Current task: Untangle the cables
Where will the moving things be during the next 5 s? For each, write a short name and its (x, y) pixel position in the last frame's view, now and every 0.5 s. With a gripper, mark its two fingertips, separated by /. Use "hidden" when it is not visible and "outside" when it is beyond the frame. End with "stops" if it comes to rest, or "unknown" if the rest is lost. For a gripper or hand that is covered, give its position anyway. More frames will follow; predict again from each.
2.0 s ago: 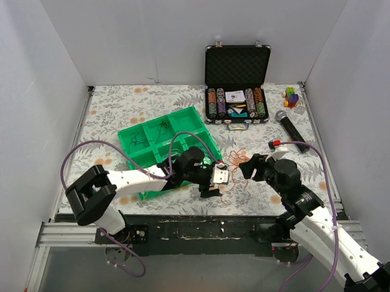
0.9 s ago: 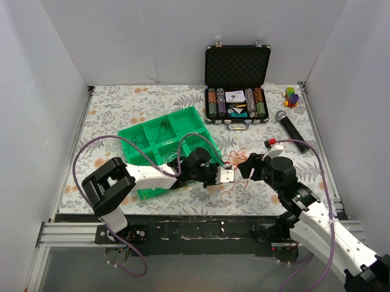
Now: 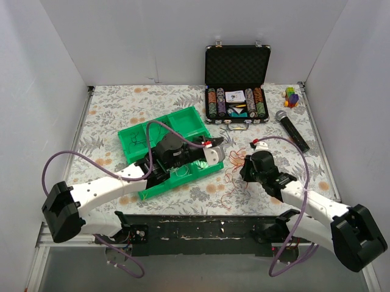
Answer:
thin orange cable bundle: (236, 162) (236, 162) (235, 162) (235, 160) (234, 156) (230, 112) (208, 91) (184, 80) (183, 79) (184, 104) (188, 119)
thin red-orange cable: (233, 181) (233, 181) (233, 181) (233, 181) (233, 180) (230, 129) (209, 108) (191, 102) (197, 131) (199, 139) (199, 141)
robot's left gripper: (223, 138)/(223, 139) (209, 136)/(209, 137) (206, 136)/(211, 151) (203, 93)/(218, 117) (146, 67)/(172, 81) (110, 108)/(134, 112) (93, 128)/(116, 129) (96, 130)/(117, 130) (99, 131)/(119, 132) stops
robot's right gripper: (241, 171)/(241, 171) (244, 168)/(245, 168) (241, 161)/(249, 161) (233, 160)/(247, 160) (238, 161)/(238, 161) (235, 115)/(235, 115) (208, 80)/(208, 80) (184, 72)/(184, 72) (182, 71)/(182, 71) (184, 100)/(184, 100) (189, 115)/(189, 115)

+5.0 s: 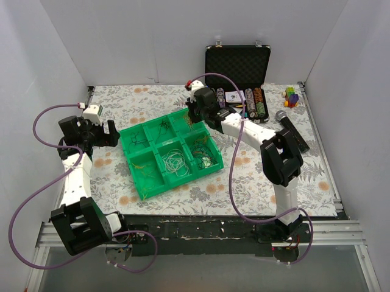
thin red-orange cable: (199, 141) (199, 141) (199, 141) (200, 141) (200, 141) (200, 141) (204, 136) (207, 128) (209, 103) (210, 82) (209, 66)
robot's right gripper: (189, 114)/(189, 114) (194, 124)/(194, 124) (190, 118)/(197, 116) (211, 133)/(223, 133) (208, 127)/(218, 132) (209, 138)/(217, 144) (209, 130)/(214, 137) (213, 131)/(213, 131) (214, 113)/(214, 113) (212, 70)/(212, 70) (214, 39)/(214, 39)

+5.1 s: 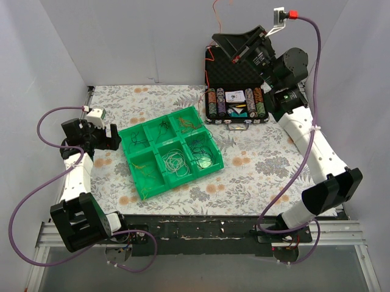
thin red-orange cable: (209, 64) (204, 57) (199, 69) (201, 69) (206, 59) (212, 51) (206, 59) (196, 64) (195, 73) (191, 89) (187, 114)
robot's left gripper: (102, 135)/(121, 138) (133, 128)/(147, 140) (181, 136)/(190, 151) (198, 138)/(201, 145) (203, 143)/(203, 144) (206, 150)/(207, 152) (199, 128)/(208, 144) (155, 104)/(176, 114) (136, 113)/(157, 118) (132, 114)/(153, 118) (131, 115)/(152, 119)
robot's right gripper: (214, 35)/(214, 35) (206, 36)/(206, 36) (200, 58)/(200, 58) (203, 61)/(203, 61) (207, 55)/(207, 55) (215, 34)/(215, 34) (206, 43)/(206, 43) (200, 51)/(200, 51) (195, 66)/(195, 66) (192, 78)/(192, 78) (186, 107)/(186, 107)

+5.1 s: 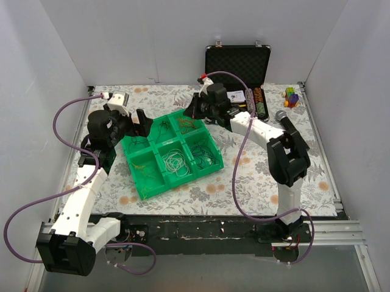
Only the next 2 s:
robot's left gripper: (131, 115)/(152, 119) (131, 115)/(152, 119) (130, 115)/(152, 119) (127, 112)/(150, 116) (121, 122)/(144, 120)
robot's right gripper: (185, 113)/(185, 113) (186, 120)/(186, 120) (187, 124)/(193, 123) (188, 120)/(202, 118) (211, 143)/(227, 140)

